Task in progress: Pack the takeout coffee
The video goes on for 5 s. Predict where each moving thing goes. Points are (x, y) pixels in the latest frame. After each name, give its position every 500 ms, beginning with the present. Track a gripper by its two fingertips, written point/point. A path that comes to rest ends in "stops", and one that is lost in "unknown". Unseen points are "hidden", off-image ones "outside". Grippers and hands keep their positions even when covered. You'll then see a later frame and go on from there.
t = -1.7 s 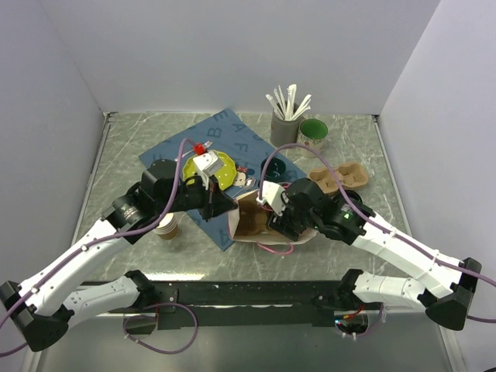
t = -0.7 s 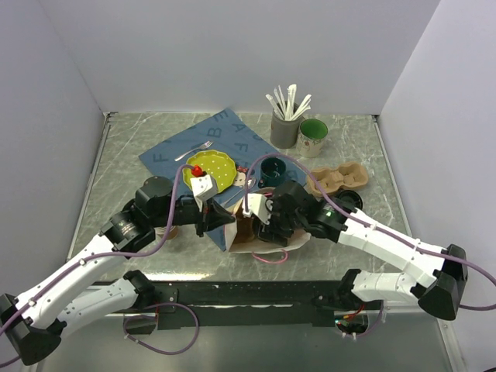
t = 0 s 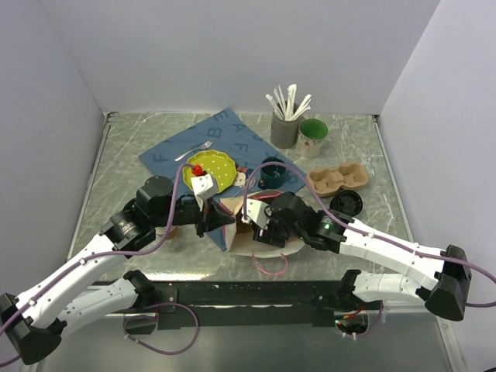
paper bag with pink handles: (266, 225) (267, 223) (267, 222) (269, 221) (275, 225) (281, 228) (286, 231) stops
robot's left gripper: (234, 219)/(234, 219) (235, 220)/(235, 220) (236, 219)/(236, 219) (237, 217)/(237, 217) (240, 215)/(240, 215) (257, 227)/(257, 227) (258, 231)/(258, 231) (258, 232)/(258, 232) (259, 232)/(259, 232) stops
robot's right gripper: (266, 234)/(272, 212) (273, 233)/(278, 212) (276, 229)/(282, 208) (274, 226)/(281, 205) (278, 226)/(285, 205) (292, 231)/(300, 210) (300, 235)/(304, 213) (294, 230)/(299, 209) (291, 229)/(296, 208) stops

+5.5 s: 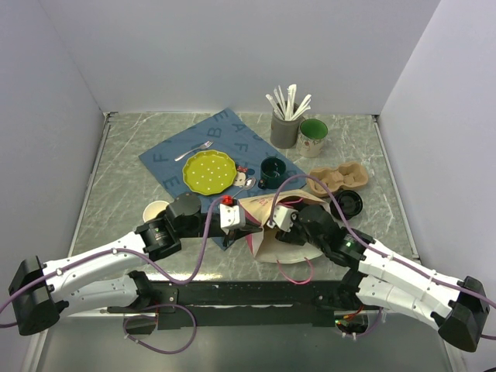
paper bag with pink handles: (285, 227) (285, 227) (288, 228) (294, 231) (298, 233) (302, 234) (303, 235) (303, 236) (302, 233) (301, 230) (301, 225)
robot's left gripper: (262, 229)/(262, 229) (262, 230)/(262, 230) (264, 230)/(264, 230) (267, 229)/(267, 229) (269, 226)/(269, 226) (270, 223)/(270, 223) (271, 217)/(271, 217) (268, 217)/(268, 217) (266, 216)/(266, 216) (262, 214)/(263, 215) (260, 210)/(264, 213)
robot's right gripper: (289, 227)/(297, 208) (288, 228)/(297, 205) (291, 231)/(300, 207) (298, 235)/(307, 209) (303, 238)/(311, 211) (305, 245)/(311, 219) (301, 245)/(307, 219) (299, 254)/(303, 230) (293, 249)/(295, 231) (293, 248)/(297, 226) (292, 234)/(298, 214)

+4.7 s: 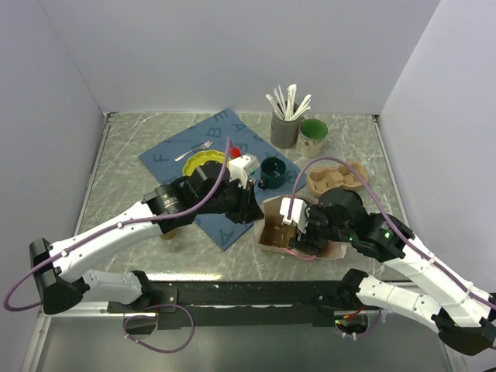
paper bag with pink handles: (301, 229) (301, 224) (301, 221) (301, 219) stops
robot's left gripper: (260, 214)/(263, 215) (260, 206)/(266, 210) (259, 191)/(268, 196) (256, 181)/(267, 188) (256, 179)/(267, 186) (253, 172)/(270, 183) (232, 168)/(257, 184) (220, 178)/(246, 189) (219, 183)/(245, 191) stops
robot's right gripper: (292, 243)/(297, 220) (293, 228)/(300, 207) (297, 215)/(307, 196) (301, 207)/(311, 193) (309, 202)/(319, 189) (306, 186)/(319, 172) (287, 98)/(304, 95) (303, 96)/(314, 97) (302, 103)/(310, 104) (308, 98)/(308, 98) (306, 93)/(306, 93)

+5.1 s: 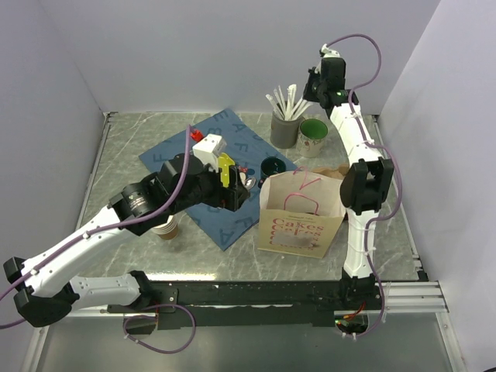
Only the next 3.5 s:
white wrapped straw: (294, 112) (296, 99) (311, 79) (305, 129) (300, 166) (301, 183) (301, 197) (302, 211)
robot's left gripper: (222, 184)/(248, 193) (219, 182)/(245, 192) (222, 171)/(248, 184) (224, 169)/(249, 183) (219, 169)/(244, 183) (216, 173)/(241, 187) (221, 165)/(245, 180) (213, 153)/(234, 169)
robot's right gripper: (305, 92)/(305, 92) (309, 70)/(309, 70) (329, 49)/(329, 49) (337, 97)/(337, 97) (319, 137)/(319, 137) (280, 160)/(287, 157) (301, 149)/(327, 147) (321, 172)/(346, 174)

